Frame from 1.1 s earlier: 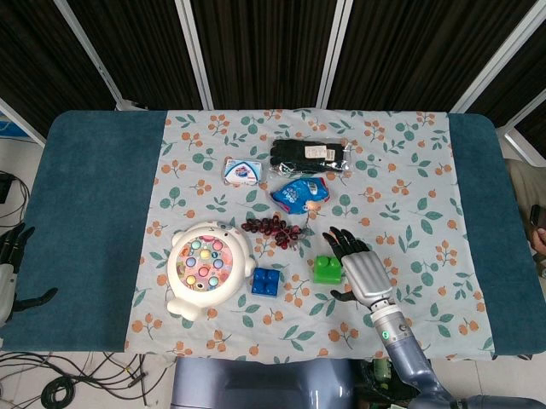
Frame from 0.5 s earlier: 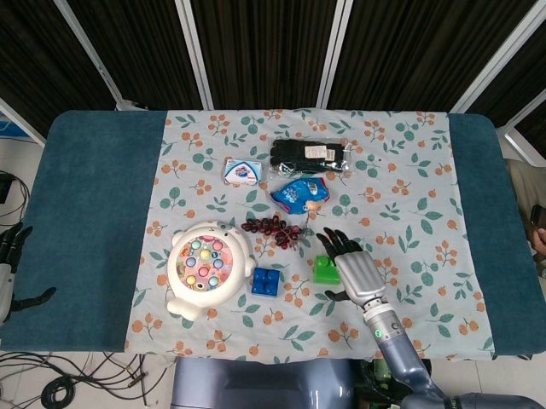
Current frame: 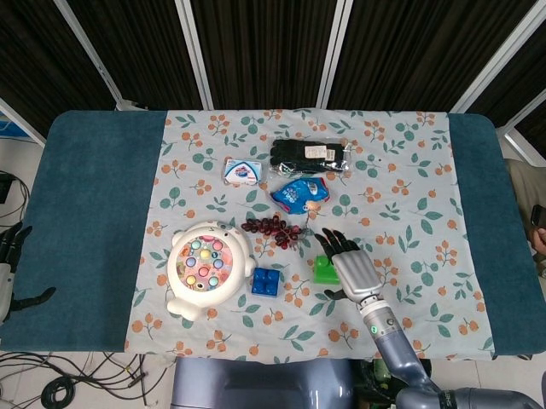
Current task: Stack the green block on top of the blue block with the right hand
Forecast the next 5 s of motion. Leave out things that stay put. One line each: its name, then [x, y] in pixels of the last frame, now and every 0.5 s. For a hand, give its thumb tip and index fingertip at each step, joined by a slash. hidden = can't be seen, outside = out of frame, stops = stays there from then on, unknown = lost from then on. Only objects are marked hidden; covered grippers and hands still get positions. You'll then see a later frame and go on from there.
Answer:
green block: [328, 269] [328, 269] [328, 270] [326, 269] [303, 259] [283, 262] [271, 265] [271, 262] [266, 265] stops
right robot hand: [324, 291]/[315, 234] [322, 290]/[314, 251] [323, 286]/[318, 256] [322, 283]/[317, 255] [299, 273]/[297, 244] [282, 278]/[272, 248] [267, 281]/[262, 250] [266, 278]/[262, 247] [262, 281]/[257, 251] stops

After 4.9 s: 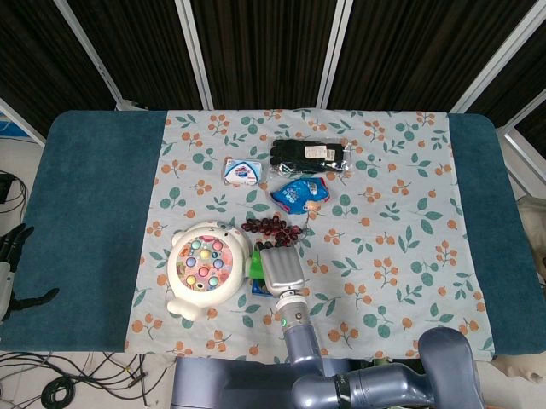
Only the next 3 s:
right robot hand: [259, 280]/[256, 250] [263, 282]/[258, 252] [268, 285]/[264, 253] [268, 285]/[263, 251] [270, 286]/[263, 239] [285, 285]/[274, 229] [352, 270]/[352, 209]

